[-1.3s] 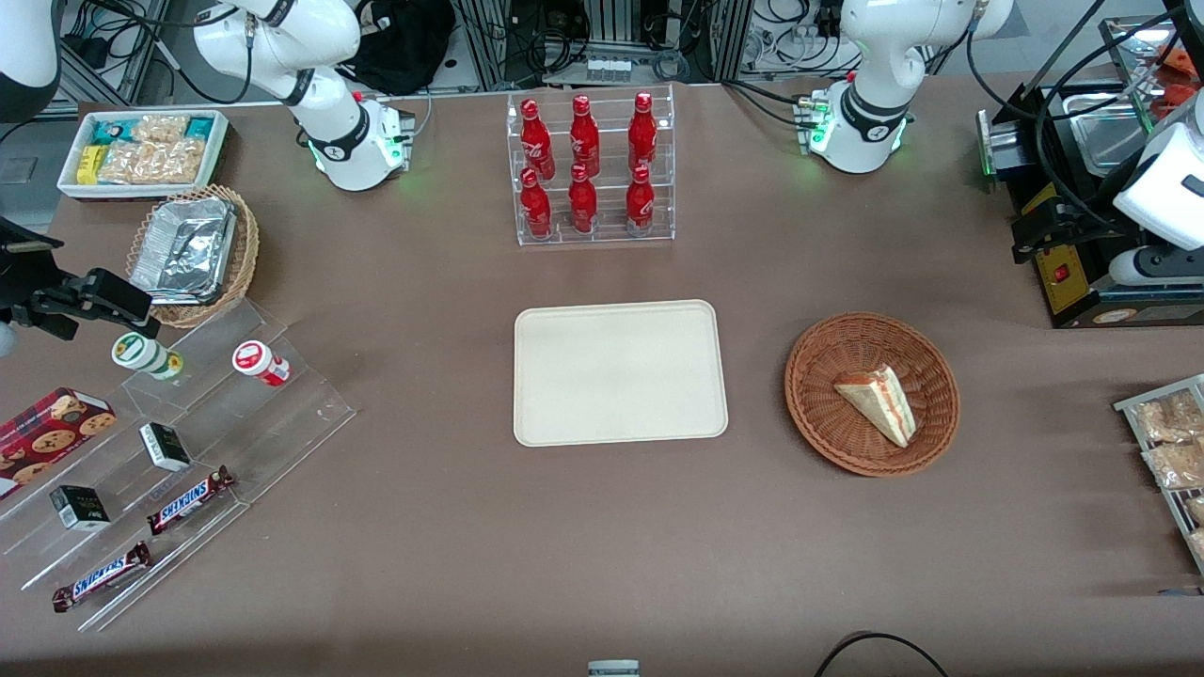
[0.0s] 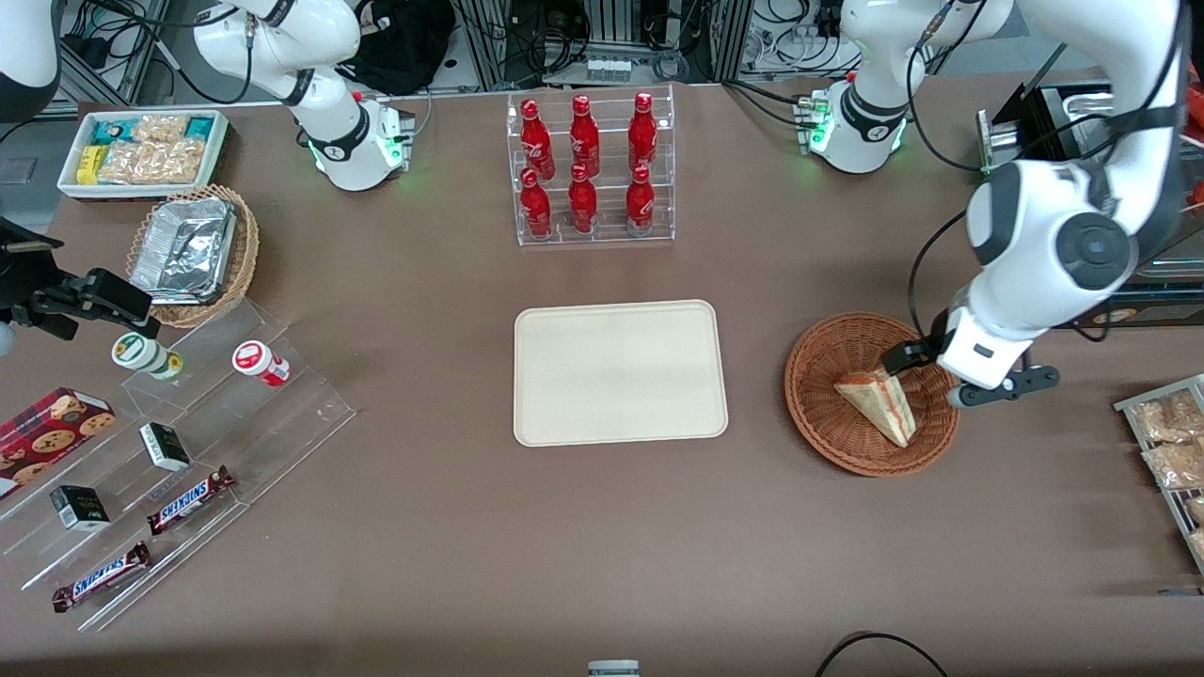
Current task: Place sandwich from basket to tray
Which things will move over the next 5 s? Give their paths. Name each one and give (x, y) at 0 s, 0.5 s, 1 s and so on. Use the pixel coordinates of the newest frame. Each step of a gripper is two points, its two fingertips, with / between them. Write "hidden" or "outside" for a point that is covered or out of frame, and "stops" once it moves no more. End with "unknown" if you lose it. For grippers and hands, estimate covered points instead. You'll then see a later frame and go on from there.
triangular sandwich: (879, 402) (879, 402) (879, 402) (874, 399) (869, 396) (781, 386) (685, 374) (631, 364) stops
gripper: (893, 370)/(948, 356) (873, 381)/(914, 354) (861, 396)/(897, 371) (877, 397)/(891, 387) (895, 384)/(908, 375) (758, 361)/(773, 356) (681, 356)/(690, 354) (628, 340)/(636, 339) (620, 344)/(628, 344) (604, 347)/(637, 346) (628, 335)/(684, 329)

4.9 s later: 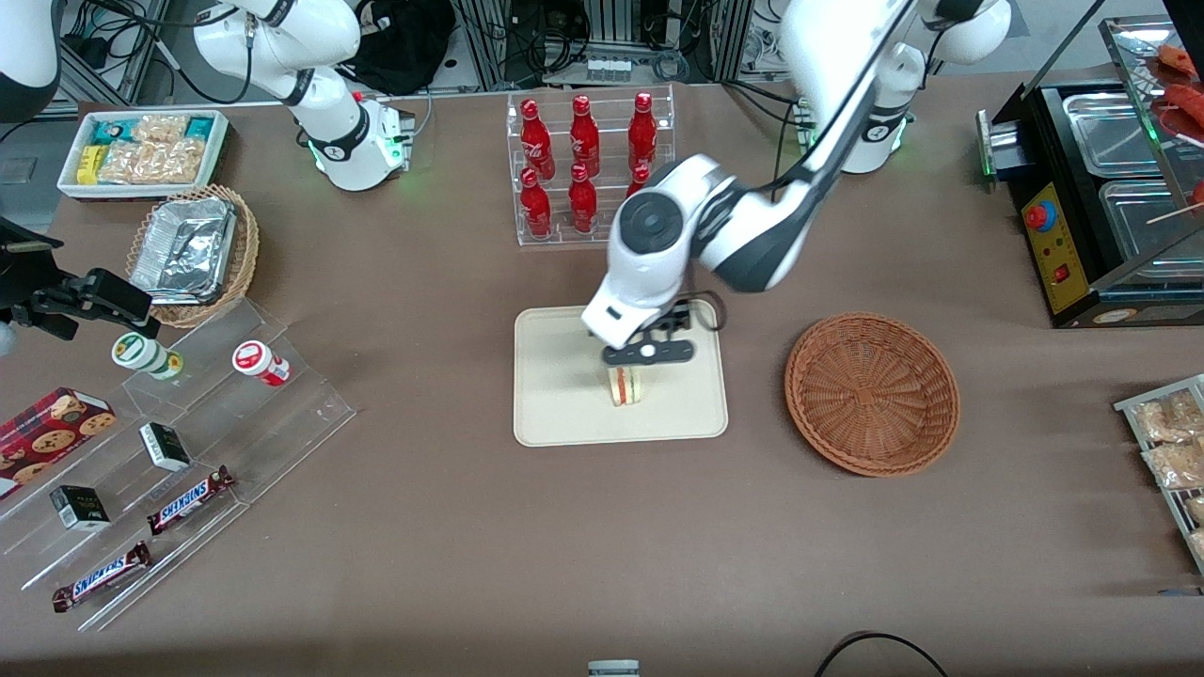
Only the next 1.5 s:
gripper: (613, 338)/(667, 334) (759, 312)/(823, 293) (890, 285)/(960, 268) (972, 254)/(1049, 245)

